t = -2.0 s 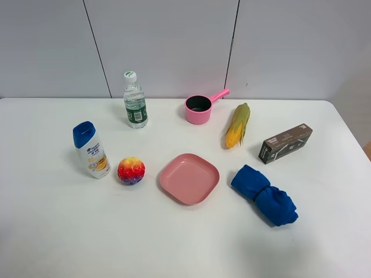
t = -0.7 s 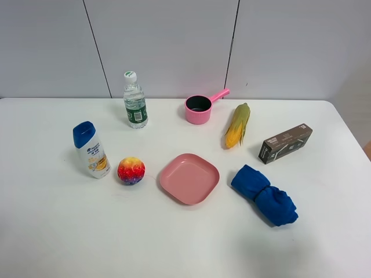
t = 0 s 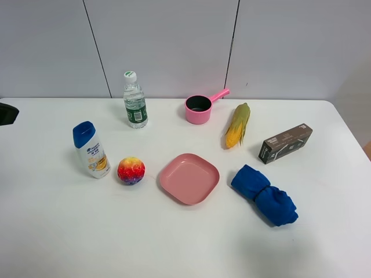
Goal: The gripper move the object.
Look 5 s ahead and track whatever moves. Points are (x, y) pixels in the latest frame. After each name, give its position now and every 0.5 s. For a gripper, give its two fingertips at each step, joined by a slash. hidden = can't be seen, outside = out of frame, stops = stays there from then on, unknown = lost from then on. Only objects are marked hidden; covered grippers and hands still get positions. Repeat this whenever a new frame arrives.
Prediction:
multicolored ball: (131, 171) (131, 171) (131, 171) (131, 171) (131, 171) (131, 171) (131, 171) (131, 170) (132, 168) (144, 131) (181, 100)
black robot gripper: (19, 111)/(0, 72) (60, 119)/(51, 73) (95, 133)/(94, 86) (120, 156)/(125, 116) (132, 170)/(140, 135) (132, 177)/(140, 144) (128, 183)/(138, 151) (129, 186)/(138, 156) (130, 182)/(137, 159) (145, 149)/(151, 124) (198, 112)/(193, 93)

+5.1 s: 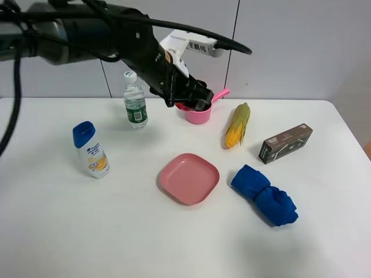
multicolored ball: (187, 96) hidden (200, 122) (197, 132) stops
black robot gripper: (208, 106)/(201, 88) (221, 111)/(211, 97) (218, 134)/(210, 118) (215, 142)/(208, 126) (215, 130)/(213, 112) (214, 117)/(218, 99) (174, 94)/(178, 71) (76, 54)/(71, 21) outside outside outside

